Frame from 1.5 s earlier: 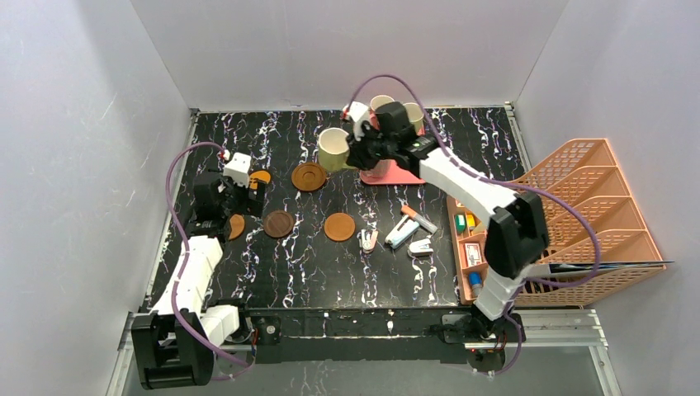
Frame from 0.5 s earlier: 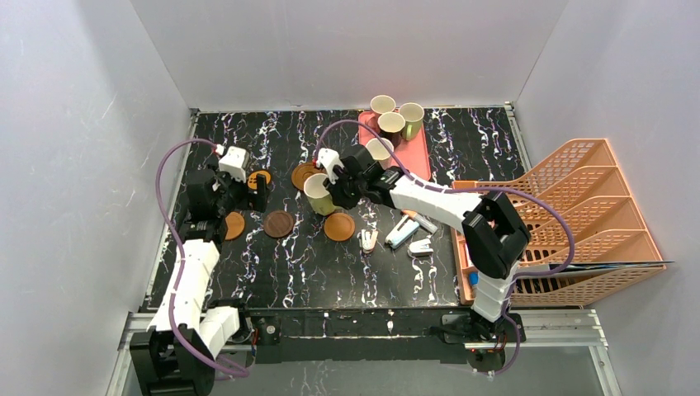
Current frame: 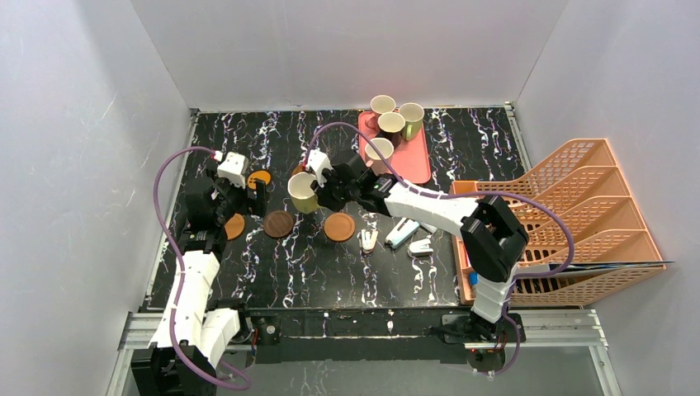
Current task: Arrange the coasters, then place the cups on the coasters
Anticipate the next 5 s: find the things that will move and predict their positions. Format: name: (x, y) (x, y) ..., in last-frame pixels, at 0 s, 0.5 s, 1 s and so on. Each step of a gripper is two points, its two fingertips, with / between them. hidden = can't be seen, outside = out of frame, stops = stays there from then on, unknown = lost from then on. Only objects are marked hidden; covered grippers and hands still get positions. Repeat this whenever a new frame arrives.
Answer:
yellow-green mug: (304, 193) (306, 197) (308, 201) (306, 203) (304, 205) (305, 206) (307, 206) (308, 206) (310, 205) stops
robot's left gripper: (240, 185)/(270, 192) (241, 185)/(270, 192) (241, 186)/(270, 193) (241, 185)/(270, 193) (241, 185)/(270, 193) (243, 186)/(272, 194) (253, 181)/(279, 189) (264, 180)/(290, 192) (267, 183)/(294, 195) (274, 184)/(300, 196) (256, 175)/(285, 183)
robot's right gripper: (319, 201)/(322, 197) (323, 208)/(326, 204) (322, 211)/(325, 207) (312, 224)/(324, 200) (313, 234)/(320, 209) (316, 239)/(320, 213) (322, 204)/(331, 176) (323, 220)/(328, 195) (319, 246)/(321, 222) (313, 253)/(315, 230) (313, 250)/(315, 225)

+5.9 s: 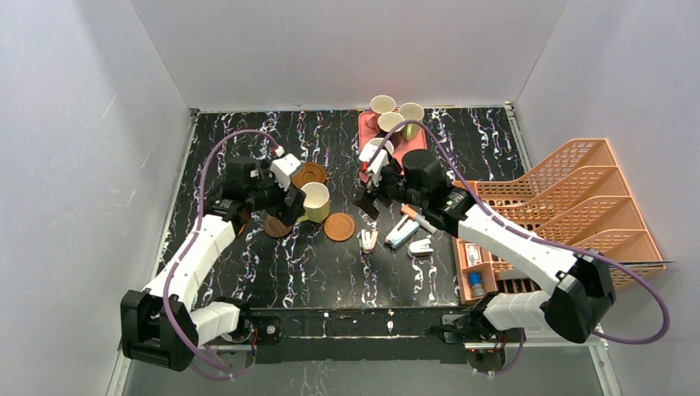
yellow-green mug: (315, 202) (315, 202) (315, 202) (315, 202) (313, 201) (311, 200) (306, 197) (294, 189) (277, 174) (258, 159) (252, 154)
robot's left gripper: (284, 192)/(306, 210) (292, 201)/(311, 221) (293, 204)/(311, 221) (295, 203)/(311, 218) (302, 206)/(305, 209) (300, 210)/(301, 211) (294, 208)/(296, 210) (283, 201)/(286, 202) (265, 189)/(267, 190) (251, 173)/(254, 174) (245, 168)/(248, 168)

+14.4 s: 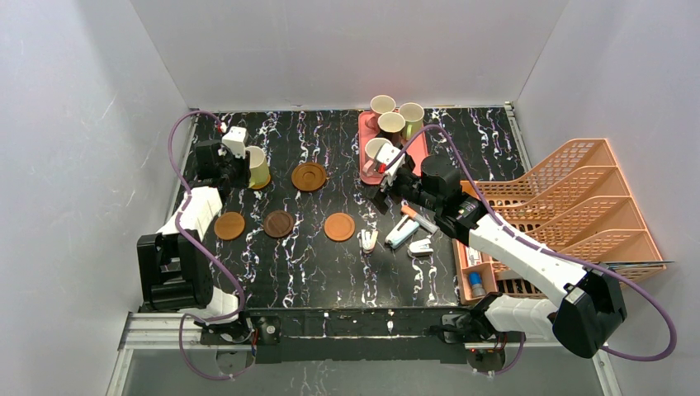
robot's left gripper: (245, 174)/(251, 174) (244, 174)/(251, 175) (246, 175)/(251, 176) (247, 176)/(250, 177) (246, 176)/(249, 177) (246, 176)/(249, 177) (246, 177)/(249, 177) (246, 177)/(250, 177) (240, 176)/(257, 178) (230, 168)/(260, 174) (239, 160)/(268, 169)
robot's right gripper: (362, 191)/(380, 162) (362, 191)/(380, 162) (362, 191)/(380, 162) (362, 191)/(380, 162) (362, 191)/(380, 162) (362, 191)/(380, 162) (362, 191)/(380, 162) (362, 192)/(380, 162) (362, 192)/(380, 162) (364, 187)/(384, 158) (373, 173)/(398, 150)

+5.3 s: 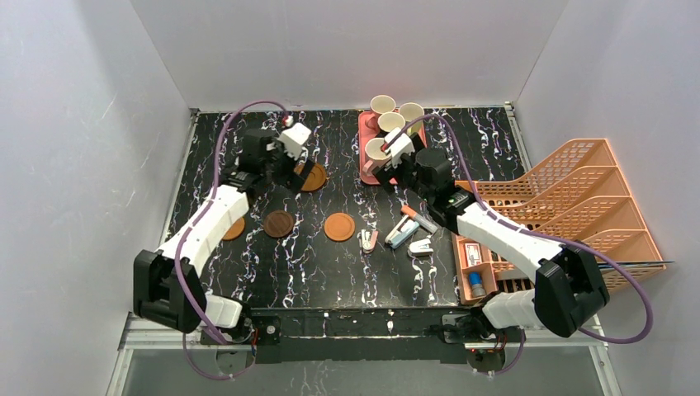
pale pink mug: (378, 156) (378, 156) (378, 156) (379, 156) (382, 156) (380, 158) (347, 151) (320, 149) (318, 150) (312, 142) (306, 143)
robot's left gripper: (280, 160)/(306, 177) (337, 161)/(359, 182) (356, 160)/(377, 178) (365, 163)/(379, 175) (370, 162)/(374, 165) (368, 166)/(370, 168) (350, 153)/(352, 154) (296, 157)/(299, 158) (309, 167)/(311, 168) (302, 151)/(304, 151) (298, 155)/(300, 155)
robot's right gripper: (379, 171)/(405, 150) (408, 158)/(436, 144) (418, 157)/(446, 144) (416, 160)/(444, 147) (415, 163)/(442, 150) (414, 164)/(441, 151) (417, 161)/(444, 149) stops

